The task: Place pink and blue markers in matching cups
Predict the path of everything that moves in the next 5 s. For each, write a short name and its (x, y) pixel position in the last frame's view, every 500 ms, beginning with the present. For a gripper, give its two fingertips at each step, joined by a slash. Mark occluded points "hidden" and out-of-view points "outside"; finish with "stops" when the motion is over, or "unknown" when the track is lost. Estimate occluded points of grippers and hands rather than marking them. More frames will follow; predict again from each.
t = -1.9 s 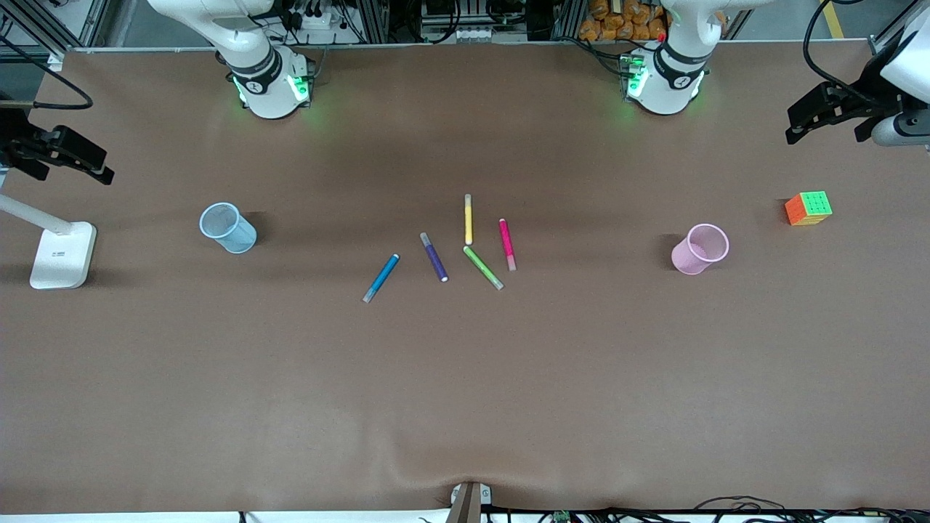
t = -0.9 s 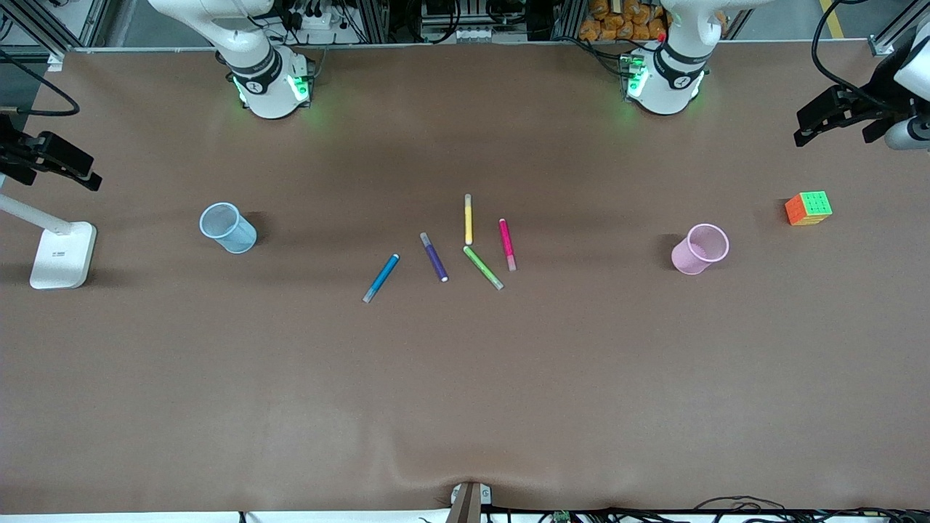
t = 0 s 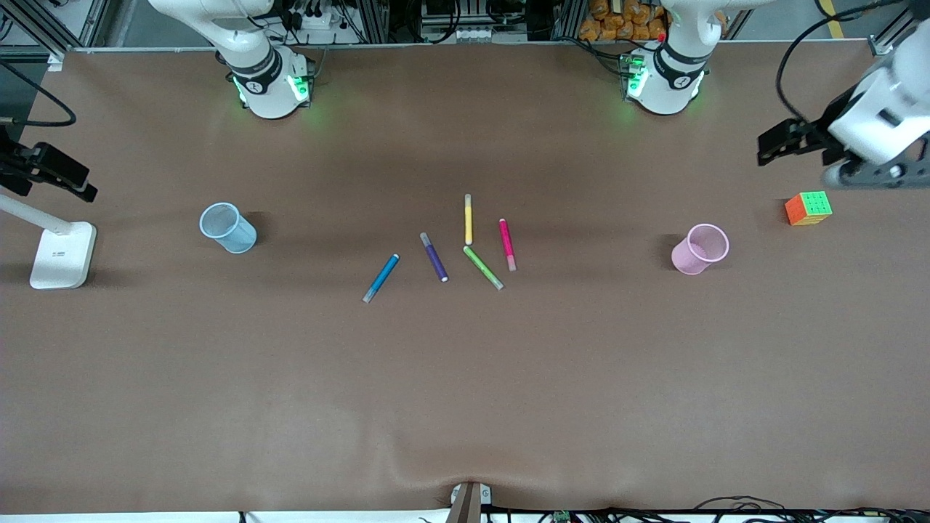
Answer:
pink marker: (507, 244) (507, 244) (507, 244) (507, 244) (507, 244) (507, 244) (507, 244) (511, 247) (538, 252) (604, 250) (670, 247)
robot's left gripper: (764, 163)/(824, 161) (713, 190)/(767, 192) (640, 213)/(688, 215) (566, 233)/(608, 233) (515, 244)/(553, 241) (502, 256)/(533, 251) (502, 262)/(526, 257) (510, 263)/(516, 261) (535, 275)/(542, 273) (612, 287)/(621, 286) (687, 285)/(696, 287)
robot's right gripper: (31, 190)/(92, 196) (28, 197)/(90, 199) (27, 196)/(89, 198) (28, 195)/(90, 197) (32, 198)/(94, 200) (81, 228)/(136, 229) (101, 229)/(152, 230) (191, 251)/(233, 260) (271, 258)/(309, 273) (333, 273)/(366, 291) (348, 286)/(374, 302)

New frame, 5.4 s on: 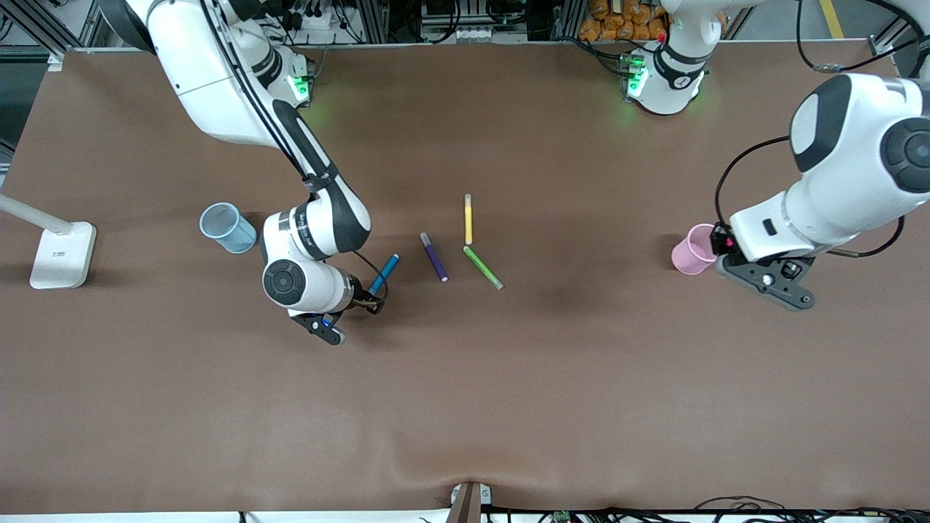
pink marker: (722, 245) (718, 243) (713, 240) (707, 243) (702, 246) (698, 249) stops
blue marker: (381, 278) (381, 278) (381, 279) (336, 277) (282, 274) (234, 264) (212, 244) (214, 231) (217, 229) stops
robot's left gripper: (720, 267)/(729, 272) (717, 239)/(725, 244) (721, 249)/(729, 254) (708, 255)/(715, 260) (693, 254)/(699, 259) (689, 253)/(695, 259) (688, 254)/(694, 260) (684, 252)/(696, 264) (685, 245)/(718, 275) (688, 243)/(734, 265) (696, 240)/(746, 254)
robot's right gripper: (357, 289)/(378, 302) (367, 290)/(379, 297) (369, 293)/(375, 296) (351, 297)/(358, 300) (284, 299)/(292, 299) (234, 283)/(241, 279) (209, 255)/(212, 249) (216, 242)/(218, 235) (225, 237)/(227, 230) stops

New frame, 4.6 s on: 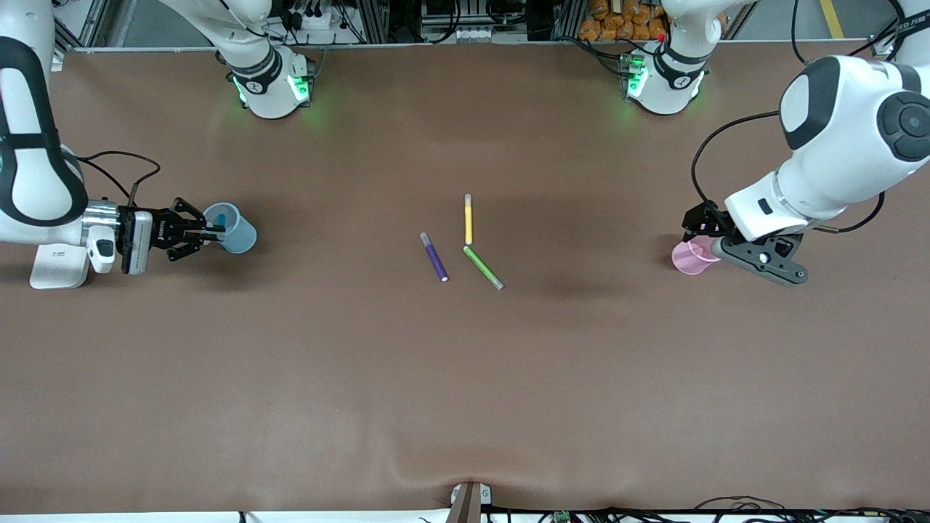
robot's left gripper: (688, 242)/(736, 262) (701, 239)/(752, 254) (730, 235)/(785, 246) (764, 246)/(824, 256) (769, 249)/(829, 252) (793, 243)/(853, 242) (787, 194)/(848, 192) (777, 170)/(836, 170) (763, 149)/(824, 151) (772, 148)/(834, 148) (782, 133)/(845, 133)
robot's right gripper: (224, 236)/(226, 229) (224, 238)/(226, 224) (218, 244)/(223, 215) (175, 258)/(186, 234) (124, 232)/(156, 222) (96, 221)/(153, 225) (20, 202)/(85, 202) (24, 161)/(85, 167) stops

